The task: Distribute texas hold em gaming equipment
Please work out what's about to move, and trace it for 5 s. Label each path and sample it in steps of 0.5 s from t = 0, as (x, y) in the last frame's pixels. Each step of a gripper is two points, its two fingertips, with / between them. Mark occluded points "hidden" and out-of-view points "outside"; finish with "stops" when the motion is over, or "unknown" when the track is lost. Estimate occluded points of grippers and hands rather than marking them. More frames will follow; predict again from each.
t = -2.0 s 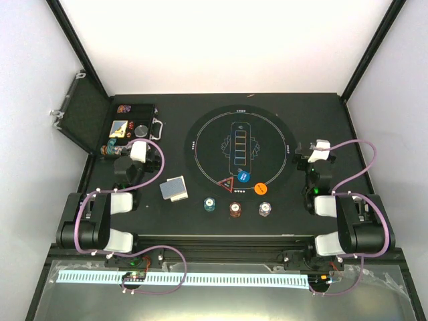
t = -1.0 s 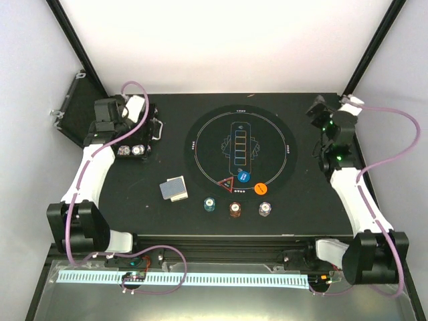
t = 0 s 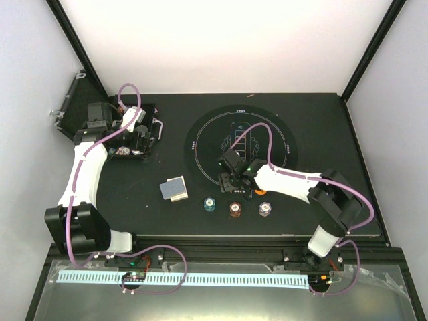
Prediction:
right gripper: (224, 189)/(233, 183) (226, 189)/(233, 185) (222, 186)/(229, 181) (212, 174)/(219, 169) (201, 162)/(209, 156) (212, 166)/(221, 160) (238, 180)/(250, 176) (239, 179)/(249, 175) (236, 171)/(246, 168) (234, 135)/(244, 133) (235, 128)/(246, 126)

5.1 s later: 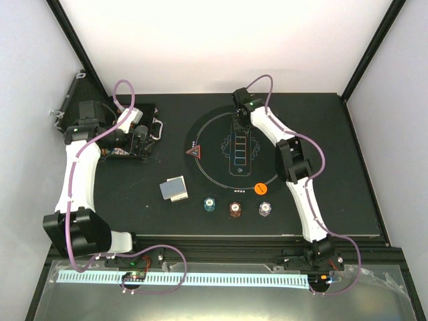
orange big blind button: (261, 189) (261, 189) hidden hidden (271, 183) hidden hidden hidden hidden hidden hidden
right gripper: (235, 126)/(247, 124) (245, 166)/(258, 162) (253, 194)/(265, 187) (257, 188)/(268, 183) (246, 181)/(258, 176) (215, 196)/(227, 189) (202, 209)/(211, 202) (205, 209)/(213, 202) stops

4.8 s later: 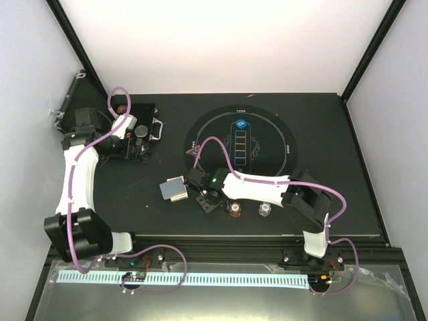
right gripper: (206, 207)/(213, 201) (205, 197)/(213, 191) (203, 175)/(211, 169) (198, 162)/(205, 156) (197, 160)/(204, 154) (200, 157)/(208, 151) (198, 158)/(205, 152) (197, 158)/(205, 152) (197, 159)/(205, 152) (199, 159)/(206, 153) (204, 164)/(212, 158)

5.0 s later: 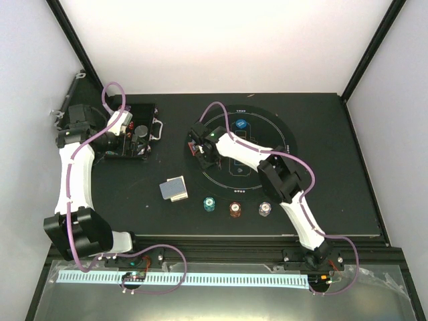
right gripper: (204, 165)/(212, 159) (202, 164)/(210, 158) (201, 164)/(209, 158) (202, 182)/(210, 175) (203, 200)/(211, 192) (203, 210)/(212, 202) (205, 209)/(213, 201) (205, 209)/(213, 201) (206, 207)/(213, 201) (204, 202)/(212, 196) (227, 146)/(236, 142)

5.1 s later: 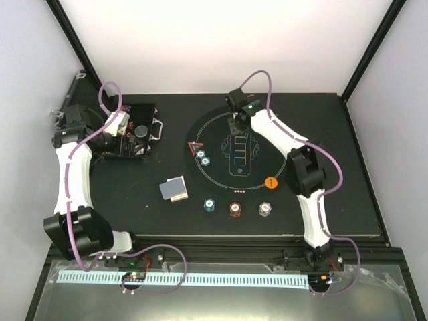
right gripper: (233, 132)/(242, 129) (247, 126)/(256, 124) (245, 127)/(255, 125) (234, 144)/(244, 140) (210, 193)/(219, 186) (204, 209)/(213, 201) (206, 209)/(213, 202) stops

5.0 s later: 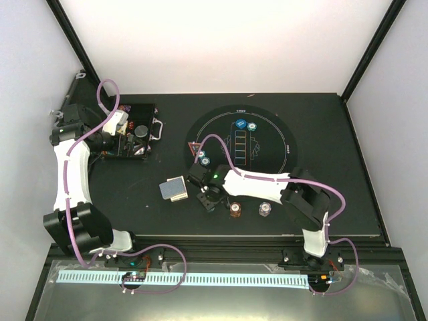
right gripper: (207, 206)/(214, 199) (240, 185)/(249, 181) (249, 182)/(259, 178) (248, 180)/(258, 175) (233, 192)/(242, 186) (228, 209)/(236, 201) (231, 213)/(239, 205) (231, 212)/(238, 205) (228, 206)/(235, 199) (202, 181)/(210, 174) (193, 170)/(200, 164)

